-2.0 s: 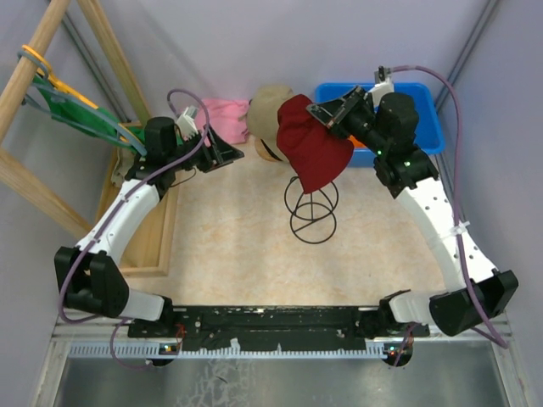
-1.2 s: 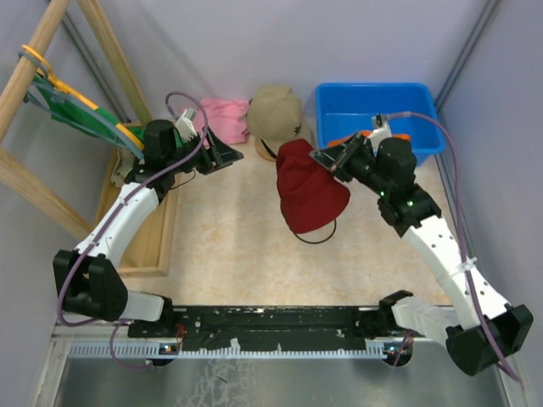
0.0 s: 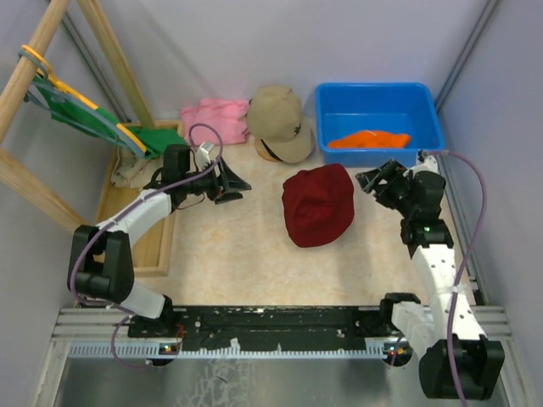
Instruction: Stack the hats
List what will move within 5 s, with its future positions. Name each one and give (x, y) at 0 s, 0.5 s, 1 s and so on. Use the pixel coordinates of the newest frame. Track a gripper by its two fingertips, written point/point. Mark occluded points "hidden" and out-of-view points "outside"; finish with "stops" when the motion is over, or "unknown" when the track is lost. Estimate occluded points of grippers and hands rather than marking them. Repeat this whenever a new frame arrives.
dark red bucket hat: (318, 205) (318, 205) (318, 206) (317, 206) (316, 207) (309, 210) stops
robot's right gripper: (358, 175)/(374, 185) (347, 174)/(355, 182) (342, 186)/(348, 193) (342, 188)/(348, 196) (344, 193)/(344, 193) (346, 207)/(346, 207) (351, 197)/(357, 203) (370, 131)/(388, 144) (370, 112)/(397, 122) (366, 142)/(392, 150) (357, 160)/(380, 165)

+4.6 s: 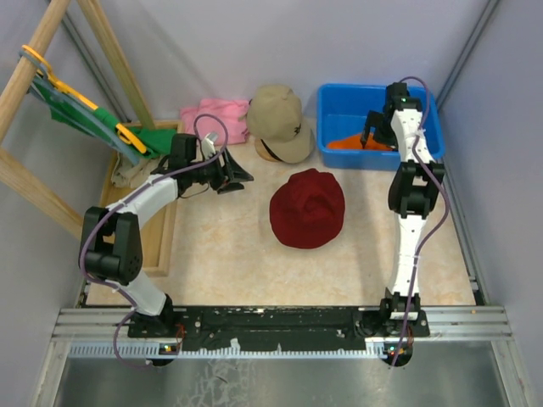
orange bucket hat: (367, 143) (368, 143) (368, 138) (374, 88) (331, 119) (325, 120) (324, 110) (318, 106) (302, 112) (314, 138) (316, 145)
robot's left gripper: (244, 186)/(252, 178) (240, 186)/(249, 178) (240, 173)/(249, 165) (240, 146)/(246, 138) (273, 126)/(282, 126) (277, 131)/(294, 138) (273, 128)/(291, 128) (288, 137)/(299, 128) (295, 138)/(304, 129) (306, 138)/(307, 137) (309, 137)/(309, 136)
robot's right gripper: (363, 149)/(389, 156) (362, 161)/(375, 164) (372, 149)/(373, 149) (386, 96)/(387, 96) (345, 129)/(345, 129) (337, 128)/(338, 129) (343, 121)/(344, 122) (322, 116)/(322, 116) (297, 126)/(298, 126) (302, 122)/(323, 127) (322, 133)/(337, 132)

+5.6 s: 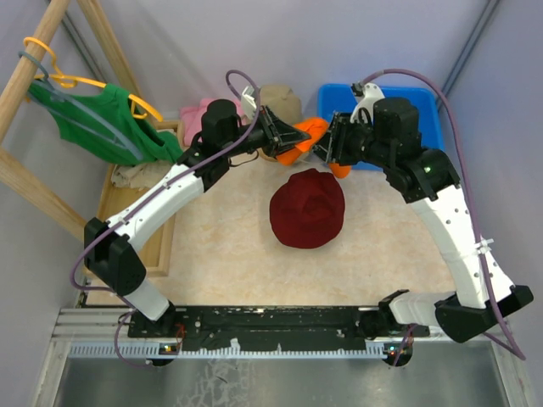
orange bucket hat: (316, 145) (316, 144) (313, 146) (318, 156) (310, 143) (304, 132) (302, 132) (302, 134) (300, 137) (304, 145) (306, 143)
robot's left gripper: (308, 137)/(308, 136) (307, 136)/(308, 135) (301, 135)/(304, 128) (257, 121)/(264, 107) (254, 160)/(261, 148) (255, 148)/(260, 137) (269, 145)/(272, 136) (268, 138)/(269, 137) (261, 132)/(261, 132) (268, 133)/(268, 133) (243, 151)/(251, 150)
robot's right gripper: (311, 148)/(322, 147) (307, 140)/(319, 140) (311, 140)/(311, 140) (324, 119)/(325, 119) (317, 106)/(318, 107) (312, 96)/(313, 97) (308, 100)/(308, 100) (308, 101)/(308, 102) (314, 112)/(314, 113) (315, 116)/(315, 116) (314, 110)/(314, 111)

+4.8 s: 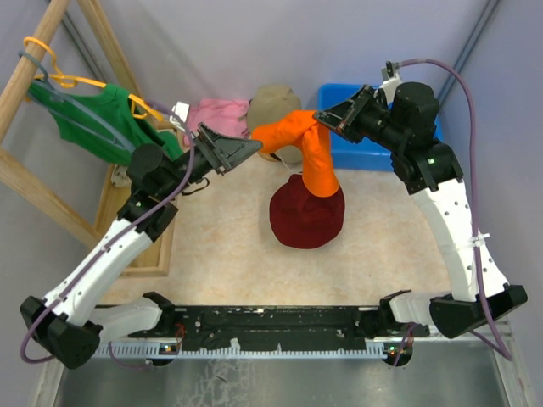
orange bucket hat: (305, 146) (309, 137) (305, 137) (305, 138) (316, 154) (319, 175) (309, 191) (302, 198) stops
robot's left gripper: (257, 146)/(261, 142) (240, 141)/(255, 144) (251, 135)/(263, 140) (268, 144)/(270, 145) (286, 148)/(286, 147) (284, 173)/(284, 172) (270, 194)/(270, 194) (266, 205)/(266, 205) (267, 203)/(267, 203) (268, 201)/(268, 201) (268, 199)/(268, 199)
robot's right gripper: (314, 115)/(315, 115) (313, 98)/(313, 98) (311, 97)/(311, 98) (309, 101)/(309, 101) (343, 111)/(344, 111) (342, 138)/(342, 139) (321, 163)/(324, 164) (361, 160)/(380, 168) (342, 179)/(350, 188) (339, 178)/(344, 185) (338, 185)/(338, 185)

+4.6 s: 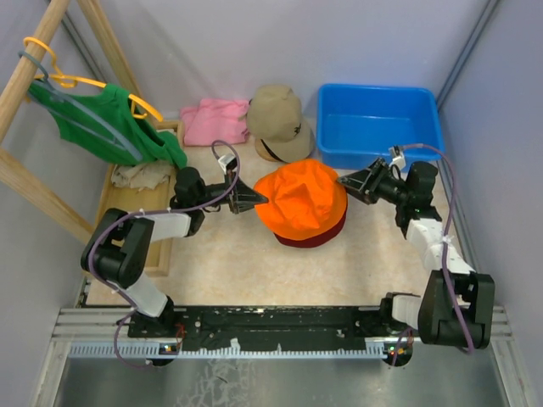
orange bucket hat: (301, 198) (303, 195) (308, 199) (307, 205) (306, 209) (304, 209) (304, 211) (305, 214) (305, 215) (305, 209) (307, 209)
robot's left gripper: (268, 200)/(268, 200) (269, 195)/(269, 195) (271, 192)/(271, 192) (272, 213)/(272, 213) (274, 217)/(274, 216) (270, 220)/(270, 220) (273, 222)/(273, 222) (275, 225)/(275, 225) (275, 234)/(275, 234) (268, 233)/(267, 228) (259, 224)/(258, 217)
robot's right gripper: (338, 179)/(342, 185) (342, 184)/(342, 184) (354, 189)/(354, 190) (355, 198)/(355, 199) (355, 207)/(357, 209) (349, 194)/(352, 201) (341, 199)/(340, 204) (342, 207)/(341, 207) (342, 203)/(342, 203) (338, 189)/(338, 191) (338, 176)/(341, 187)

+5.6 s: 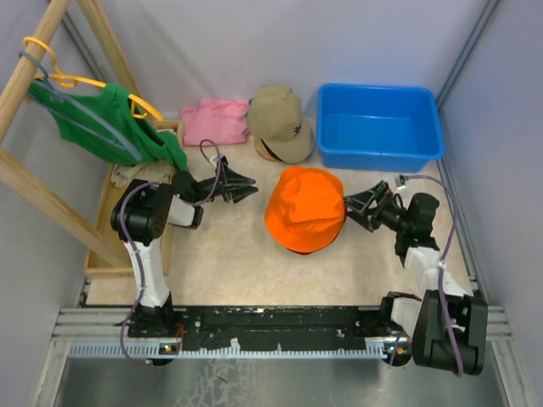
robot's left gripper: (258, 189)/(256, 182) (260, 183)/(258, 176) (265, 185)/(263, 179) (275, 190)/(274, 184) (277, 201)/(276, 195) (277, 218)/(277, 212) (272, 224)/(271, 219) (269, 210)/(266, 196) (272, 209)/(269, 196) (275, 207)/(273, 199) (272, 213)/(272, 213)
robot's right gripper: (341, 198)/(348, 212) (339, 221)/(342, 235) (339, 218)/(342, 230) (334, 228)/(340, 244) (335, 212)/(340, 226) (340, 200)/(345, 213) (348, 183)/(355, 197) (347, 184)/(354, 198) (347, 183)/(354, 197) (347, 182)/(354, 196) (346, 186)/(352, 201)

